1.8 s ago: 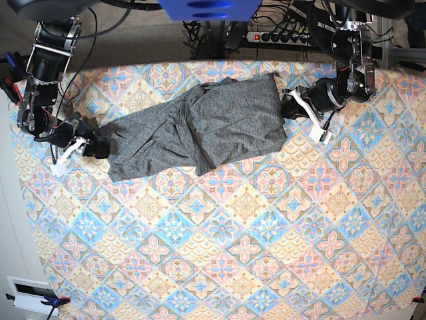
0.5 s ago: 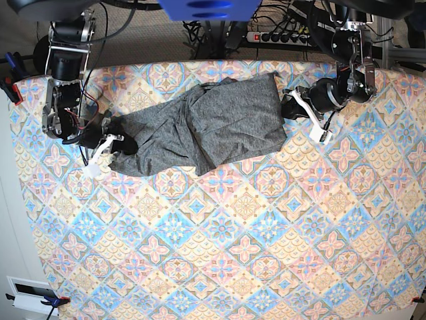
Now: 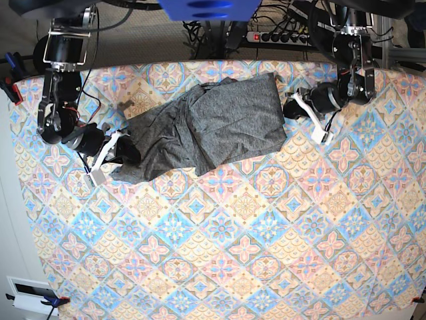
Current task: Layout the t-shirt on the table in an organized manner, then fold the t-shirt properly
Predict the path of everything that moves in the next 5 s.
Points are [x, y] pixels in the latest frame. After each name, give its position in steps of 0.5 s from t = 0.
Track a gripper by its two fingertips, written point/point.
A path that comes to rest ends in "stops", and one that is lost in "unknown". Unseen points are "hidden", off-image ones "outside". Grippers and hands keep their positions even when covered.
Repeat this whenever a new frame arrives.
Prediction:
grey t-shirt: [202, 127] [228, 124] [234, 122] [239, 121] [242, 120] [243, 120] [244, 119] [247, 120] [250, 120] stops
robot's left gripper: [284, 111]/[283, 111] [285, 117]/[284, 116] [285, 117]/[285, 117] stops
robot's right gripper: [138, 156]/[137, 156] [193, 128]/[193, 128] [224, 112]/[224, 113] [238, 123]/[237, 124] [258, 113]/[258, 113] [267, 115]/[266, 115] [272, 110]/[272, 111] [282, 113]/[282, 113] [288, 115]/[282, 121] [300, 127]/[292, 134] [258, 164]/[253, 168]

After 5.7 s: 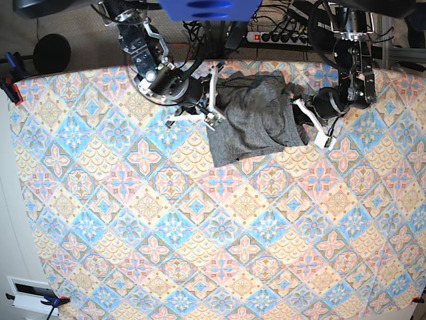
grey t-shirt: [254, 119] [253, 118] [251, 117] [251, 117] [251, 117] [251, 117] [251, 117] [248, 118] [245, 118] [241, 118] [238, 117]
robot's left gripper: [288, 118]/[288, 118] [303, 116]/[302, 116] [311, 108]/[311, 108] [303, 95]/[303, 95] [298, 107]/[297, 107] [303, 118]/[303, 118] [300, 120]/[300, 120] [264, 141]/[264, 141] [248, 160]/[248, 159] [321, 161]/[321, 161] [299, 108]/[299, 108]
robot's right gripper: [215, 107]/[215, 107] [215, 106]/[215, 106] [181, 131]/[181, 131] [154, 138]/[154, 138] [175, 100]/[175, 100] [194, 88]/[194, 88] [196, 87]/[196, 87] [204, 82]/[204, 82] [225, 77]/[225, 77] [168, 101]/[168, 101] [159, 126]/[159, 126]

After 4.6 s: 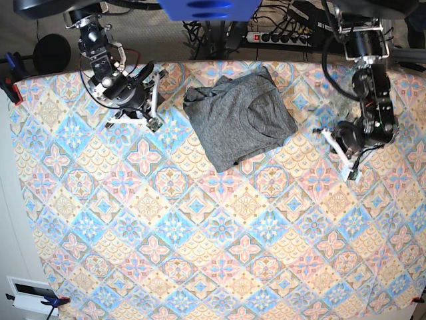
grey t-shirt: [240, 118] [237, 117] [234, 116] [233, 115] [231, 116] [220, 119] [204, 125] [188, 131] [189, 131] [192, 131] [194, 131]
robot's left gripper: [328, 148]/[327, 148] [282, 91]/[282, 91] [264, 75]/[263, 75] [289, 98]/[288, 98] [281, 100]/[281, 99] [244, 129]/[244, 129] [181, 159]/[181, 159] [212, 167]/[212, 167] [253, 124]/[253, 124] [258, 106]/[258, 106] [260, 106]/[259, 106]
robot's right gripper: [153, 108]/[153, 108] [159, 127]/[159, 127] [159, 128]/[159, 128] [165, 135]/[165, 135] [165, 135]/[165, 135] [152, 136]/[152, 136] [156, 133]/[156, 133] [144, 142]/[144, 142] [160, 115]/[159, 115] [186, 108]/[186, 108] [186, 125]/[185, 125]

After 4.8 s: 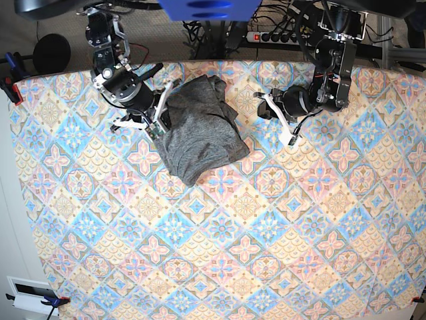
grey t-shirt: [194, 131] [194, 131] [194, 131] [194, 131] [194, 131] [185, 136] [151, 147] [117, 154] [90, 155] [67, 156] [60, 153]
robot's left gripper: [258, 107]/[258, 107] [261, 107]/[260, 106] [261, 107]/[260, 107] [268, 110]/[268, 110] [305, 119]/[304, 119] stops
robot's right gripper: [168, 123]/[168, 123] [214, 121]/[214, 121] [228, 127]/[228, 127] [252, 96]/[252, 96] [258, 111]/[258, 111] [237, 128]/[237, 128] [182, 160]/[182, 160] [152, 162]/[152, 162] [117, 158]/[117, 158] [86, 161]/[86, 161] [79, 152]/[79, 152]

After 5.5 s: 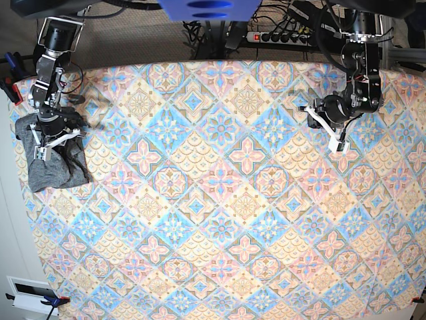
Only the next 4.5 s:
robot's left gripper: [308, 121]/[307, 121] [306, 120]/[305, 120] [303, 123]/[302, 122] [321, 142]/[320, 142] [356, 107]/[354, 107] [353, 54]/[351, 54] [309, 28]/[307, 28] [288, 35]/[286, 35] [272, 34]/[270, 34] [252, 32]/[252, 32]
robot's right gripper: [64, 151]/[64, 151] [56, 157]/[56, 157] [87, 152]/[87, 152] [107, 142]/[107, 142] [60, 104]/[60, 104] [57, 29]/[57, 29] [90, 18]/[90, 18] [124, 23]/[124, 23] [142, 30]/[142, 30] [146, 47]/[146, 47]

